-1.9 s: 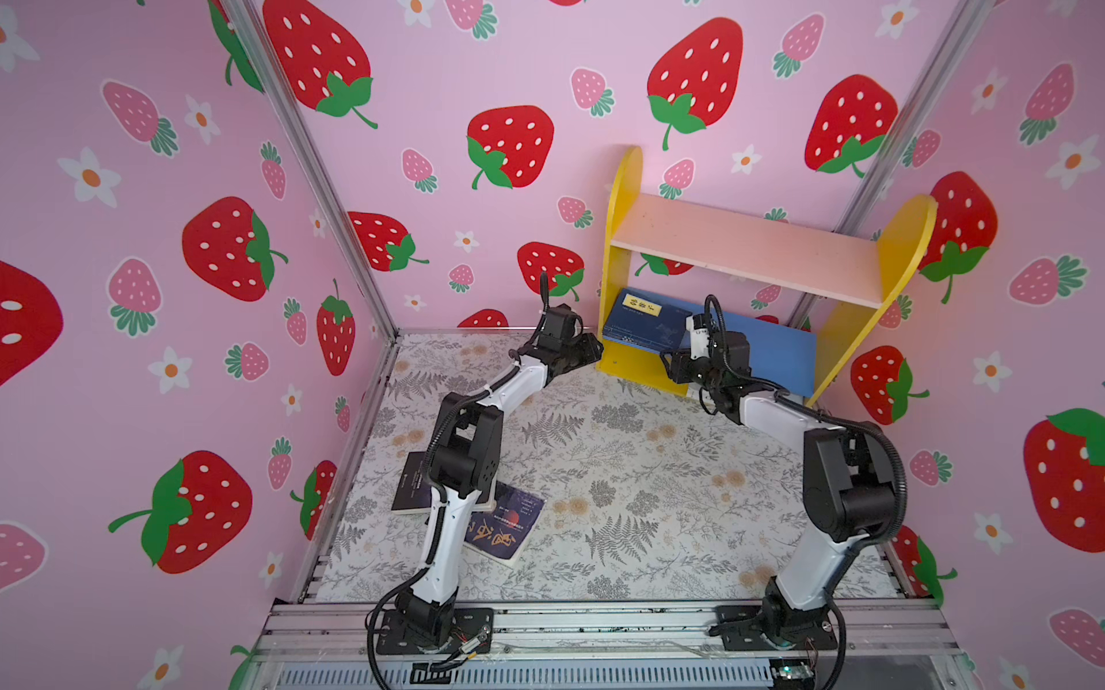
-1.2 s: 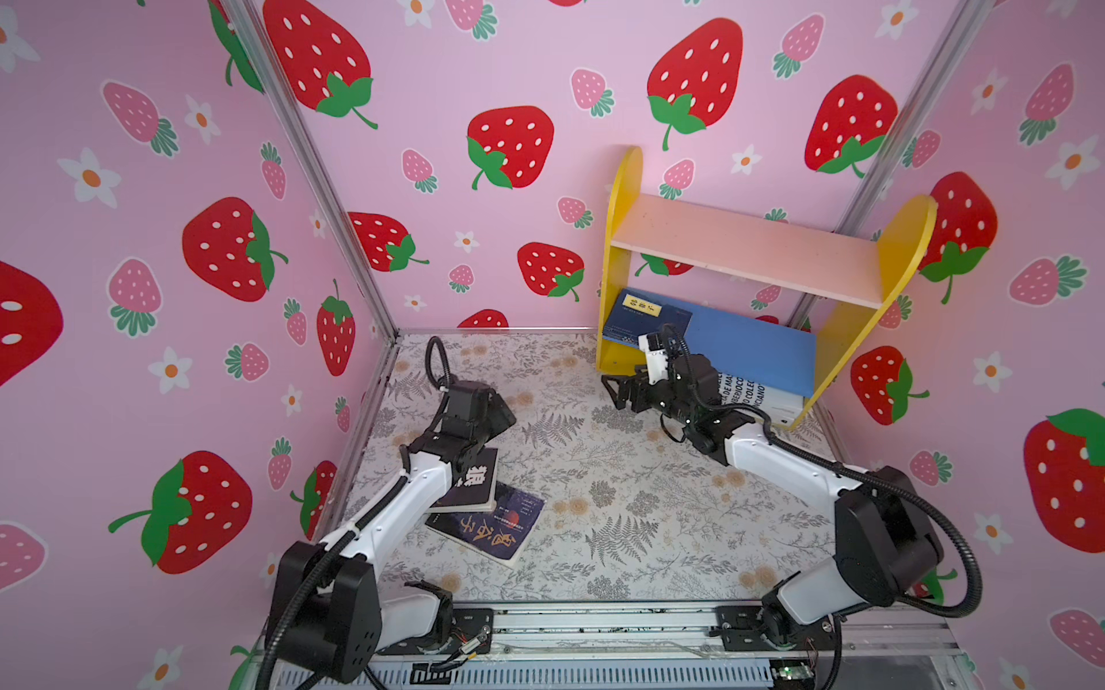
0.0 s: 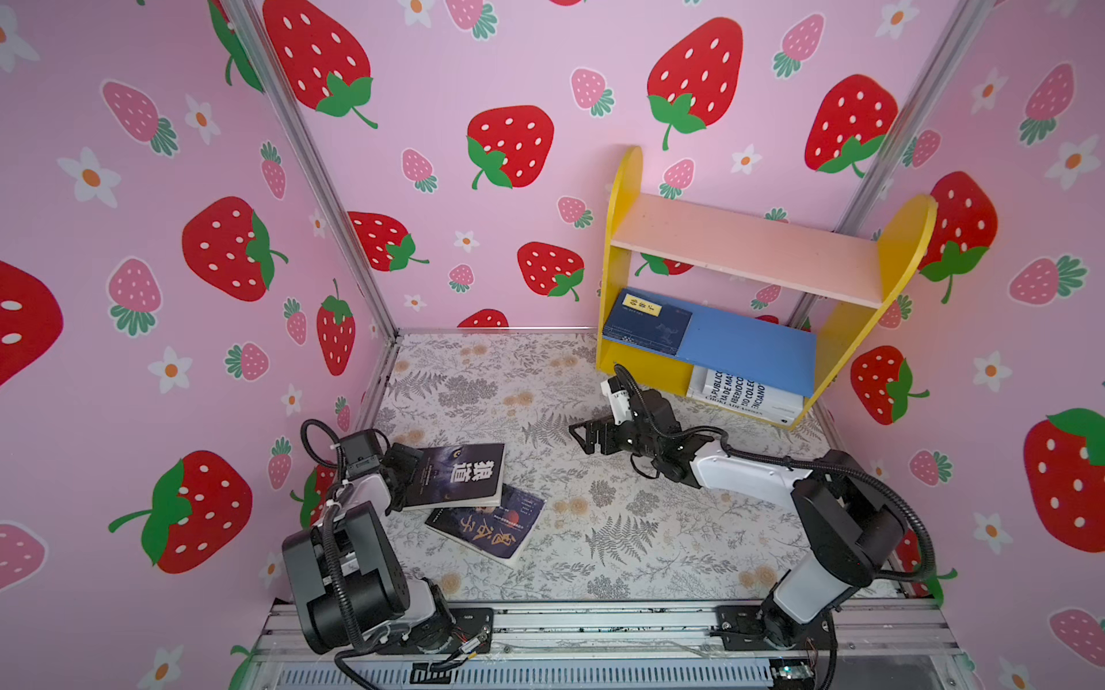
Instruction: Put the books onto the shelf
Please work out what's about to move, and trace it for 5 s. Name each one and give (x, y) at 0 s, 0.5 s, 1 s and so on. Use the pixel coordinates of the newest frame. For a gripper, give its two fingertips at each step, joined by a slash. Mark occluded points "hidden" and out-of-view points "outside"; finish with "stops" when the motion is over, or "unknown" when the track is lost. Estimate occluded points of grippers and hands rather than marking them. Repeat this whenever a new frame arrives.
black book with white characters: (451, 476) (535, 435) (535, 435) (540, 429) (540, 426) (537, 417) (542, 421) (541, 416) (533, 375) (543, 315) (577, 319)
robot's left gripper: (403, 491)/(416, 457) (496, 460)/(519, 438) (478, 436)/(503, 416) (496, 456)/(515, 436) (503, 445)/(513, 428) (505, 417)/(510, 407) (519, 420)/(524, 413) (519, 419)/(521, 416) (502, 381)/(504, 378) (513, 330)/(515, 328) (537, 333)/(539, 332)
robot's right gripper: (569, 430)/(600, 423) (583, 425)/(614, 422) (578, 414)/(608, 413) (560, 406)/(580, 403) (554, 414)/(567, 413) (552, 414)/(565, 413) (552, 416)/(565, 415) (568, 395)/(587, 394) (600, 384)/(621, 387) (583, 378)/(578, 373) (587, 349)/(580, 347)

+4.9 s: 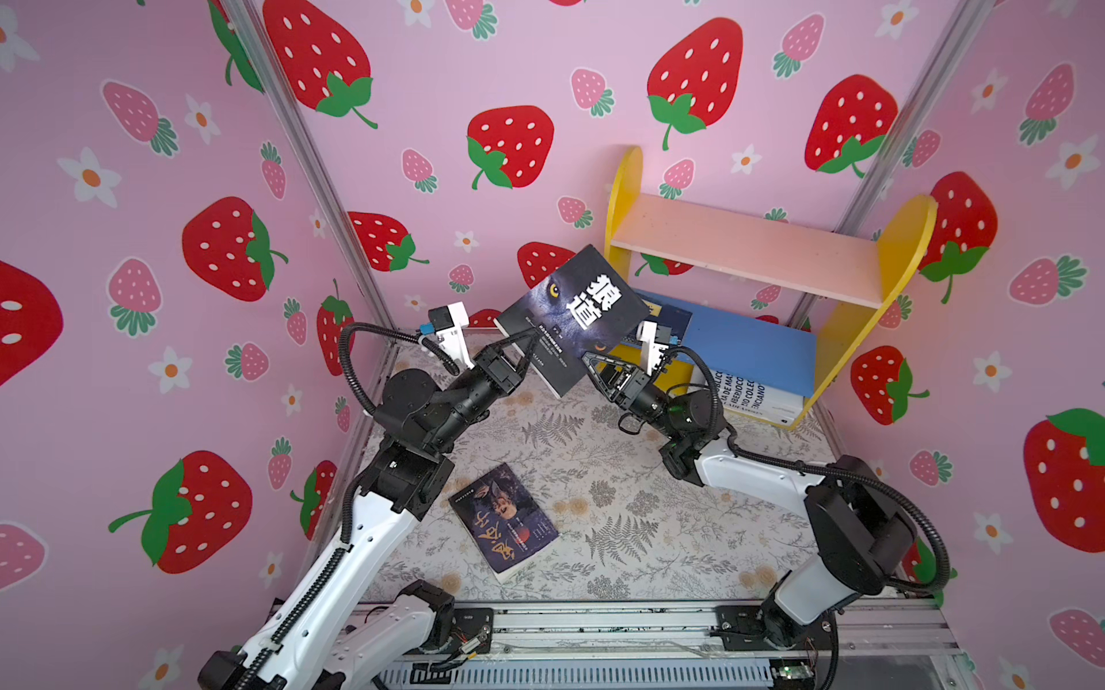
black book with white characters: (573, 319) (594, 321) (608, 326) (627, 342) (647, 359) (651, 361) (644, 319) (649, 236) (674, 226) (671, 228) (668, 233)
robot's left gripper: (535, 333)/(537, 331) (553, 337)/(555, 335) (552, 342)/(565, 336) (556, 317)/(577, 315) (610, 351)/(622, 353) (626, 355)/(628, 355) (624, 323)/(626, 322) (624, 227)/(626, 224) (666, 232)/(669, 229) (666, 241)/(669, 238) (658, 245)/(662, 238)
robot's right gripper: (584, 354)/(576, 350) (594, 339)/(590, 339) (609, 342)/(607, 342) (659, 357)/(659, 357) (661, 377)/(660, 376) (658, 377)/(657, 377) (687, 332)/(689, 333) (753, 276)/(781, 274) (771, 271)/(810, 272) (765, 266)/(804, 266) (750, 270)/(786, 270)

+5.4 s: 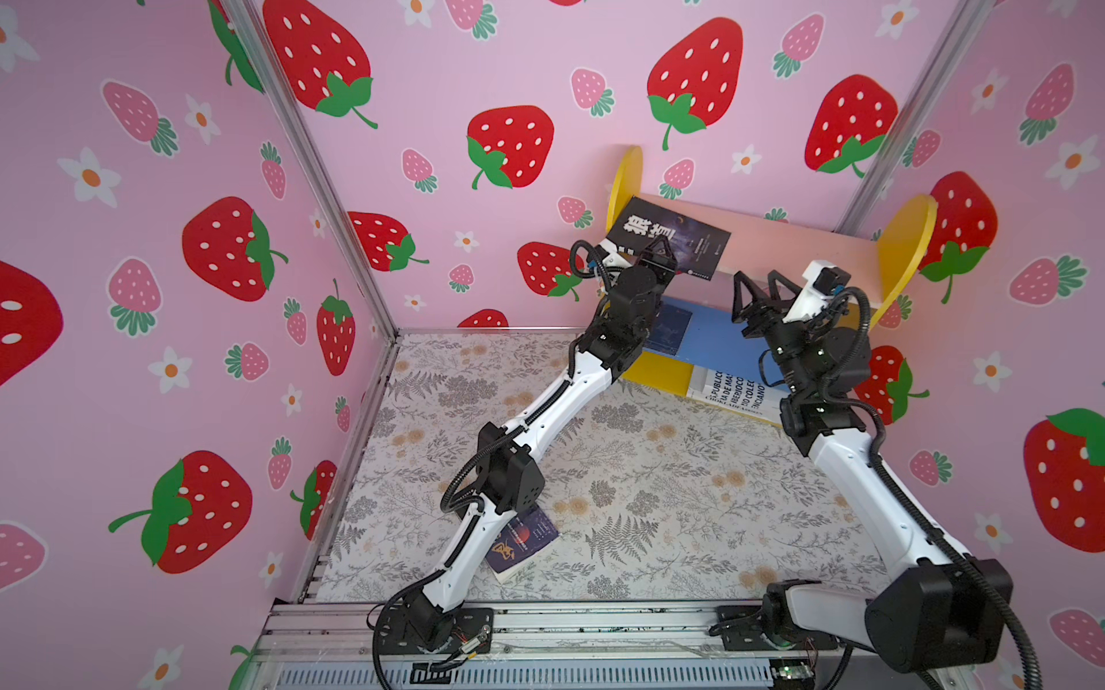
robot's left gripper: (657, 250)/(665, 237) (658, 250)/(666, 237) (659, 251)/(667, 238) (655, 255)/(663, 241) (641, 255)/(649, 241) (629, 261)/(639, 251) stops
robot's right gripper: (737, 274)/(769, 273) (699, 289)/(725, 285) (691, 279)/(715, 276) (688, 272)/(709, 270) (682, 266)/(702, 265) (678, 262)/(696, 261) stops

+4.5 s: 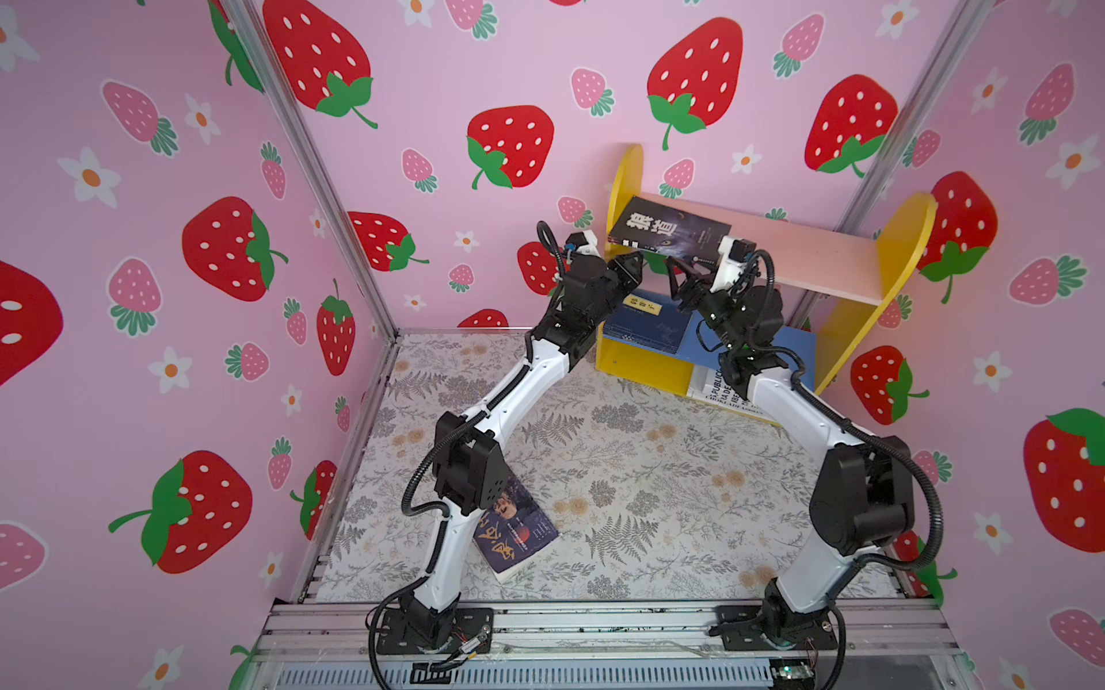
robot's left gripper: (636, 259)/(641, 254) (634, 257)/(639, 251) (631, 271)/(636, 265) (628, 262)/(633, 256) (629, 253)/(634, 247) (632, 254)/(637, 248) (630, 260)/(634, 254) (621, 263)/(625, 257) (615, 267)/(620, 260) (611, 269)/(615, 263) (608, 271)/(612, 265)
robot's right gripper: (672, 258)/(690, 256) (673, 258)/(690, 258) (690, 270)/(706, 276) (689, 272)/(708, 279) (686, 272)/(707, 280) (680, 279)/(700, 286) (681, 276)/(701, 282) (688, 271)/(708, 278) (690, 264)/(710, 272) stops

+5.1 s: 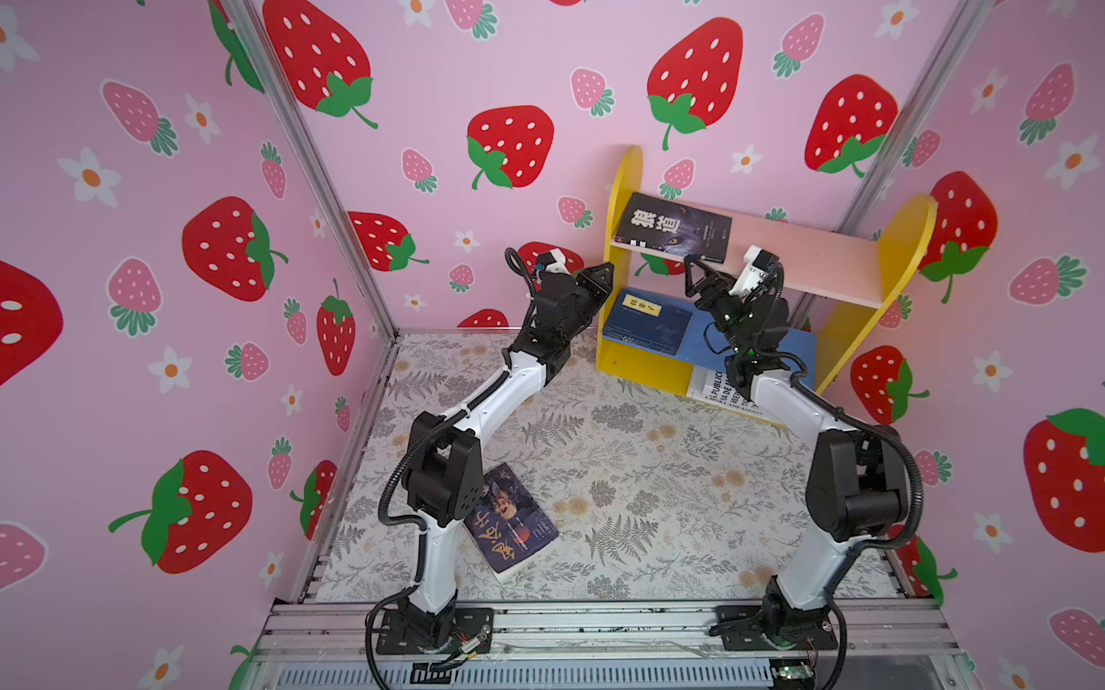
robot's left gripper: (607, 271)/(611, 265) (598, 269)/(602, 262) (586, 277)/(599, 259) (566, 291)/(582, 273) (548, 308)/(564, 290) (537, 321)/(552, 301) (528, 327)/(542, 307) (524, 327)/(538, 306) (505, 343)/(521, 322) (460, 428)/(486, 401) (444, 508)/(473, 473)
robot's right gripper: (690, 256)/(708, 264) (689, 266)/(707, 274) (701, 256)/(726, 264) (705, 218)/(730, 234) (706, 221)/(733, 243) (700, 213)/(729, 238) (690, 211)/(718, 237) (687, 209)/(715, 235) (685, 229)/(722, 246) (636, 325)/(678, 323) (570, 425)/(605, 415)

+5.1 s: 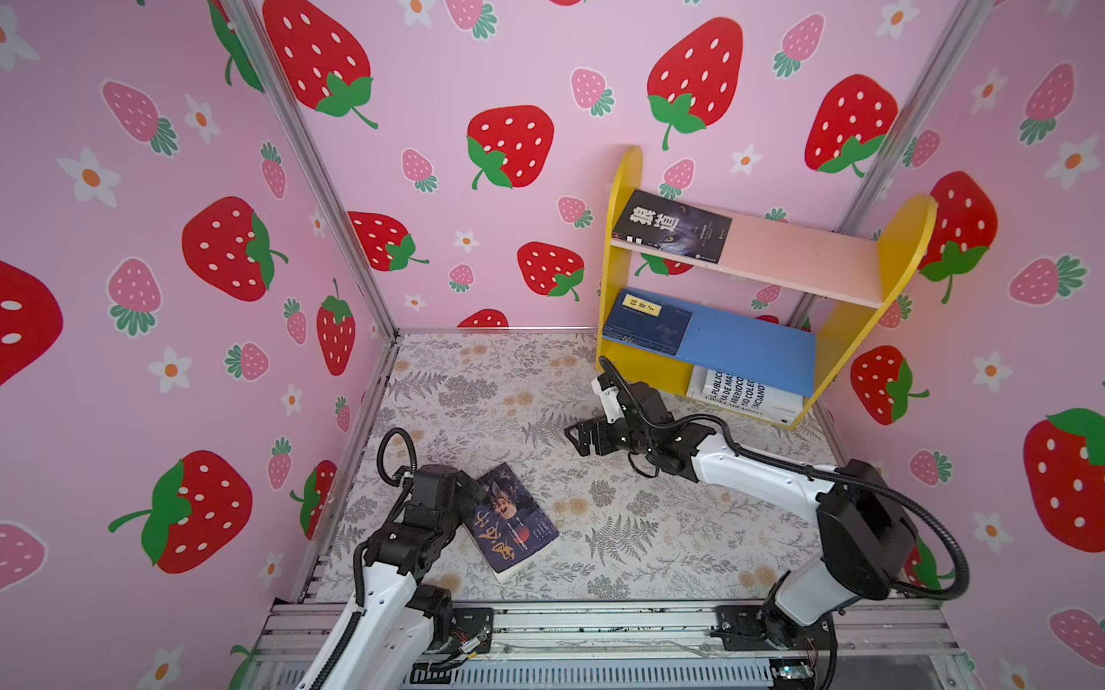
purple book with gold characters: (504, 519) (515, 515) (546, 503) (562, 495) (565, 493) (565, 493) (573, 489) (576, 479) stops
robot's left gripper: (443, 518)/(472, 483) (457, 537)/(483, 502) (507, 489)/(535, 462) (560, 431)/(589, 412) (509, 480)/(542, 457) (502, 518)/(533, 492) (527, 497)/(559, 474) (535, 447)/(565, 425) (510, 476)/(541, 451) (519, 521)/(547, 494) (538, 510)/(561, 482)
robot's right gripper: (566, 432)/(600, 422) (539, 485)/(570, 472) (547, 515)/(578, 501) (578, 496)/(611, 484) (598, 447)/(633, 439) (586, 467)/(618, 460) (591, 489)/(623, 482) (591, 516)/(624, 505) (585, 461)/(621, 444) (577, 461)/(611, 446) (581, 459)/(606, 450)

